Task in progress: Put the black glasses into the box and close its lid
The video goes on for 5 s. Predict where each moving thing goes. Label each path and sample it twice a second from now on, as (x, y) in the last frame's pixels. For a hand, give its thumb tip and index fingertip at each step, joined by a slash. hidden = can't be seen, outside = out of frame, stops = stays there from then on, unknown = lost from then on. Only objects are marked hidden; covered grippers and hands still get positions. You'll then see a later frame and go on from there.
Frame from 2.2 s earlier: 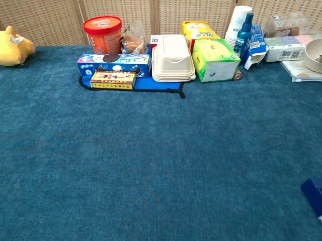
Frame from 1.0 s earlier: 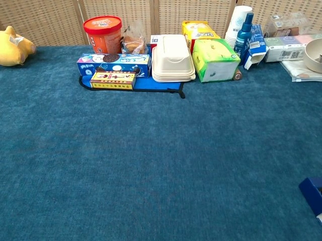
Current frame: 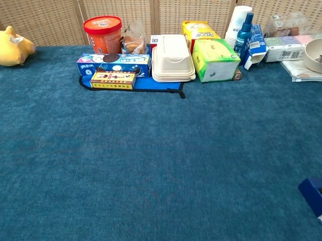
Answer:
dark blue floral box: (312, 195) (312, 195) (312, 195) (312, 195) (312, 194) (311, 192) (308, 182) (307, 178) (306, 176) (306, 175) (305, 173)
black glasses: (321, 191) (321, 191) (321, 191) (321, 191) (321, 190) (319, 188) (317, 184) (315, 180) (313, 178) hidden hidden

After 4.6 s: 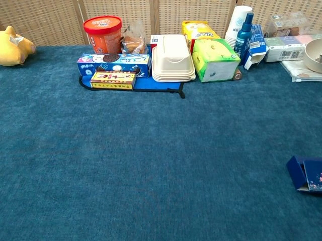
dark blue floral box: (306, 174) (305, 173) (305, 173) (305, 173) (305, 173) (305, 173) (305, 174) (303, 174) (294, 144) (275, 134) (265, 130)
robot hand: outside outside outside (321, 177)/(320, 128) (321, 181)/(314, 132) (321, 182)/(315, 135) (321, 183)/(318, 155) (321, 183)/(312, 154) (321, 152)/(294, 125) (291, 141)/(266, 117) (274, 130)/(243, 90)

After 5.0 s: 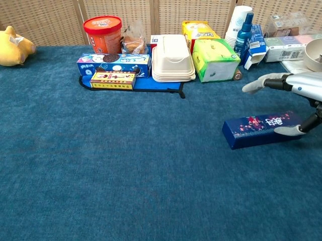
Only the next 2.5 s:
robot hand: (274, 130)/(243, 90) (304, 110)/(277, 64) outside outside outside outside

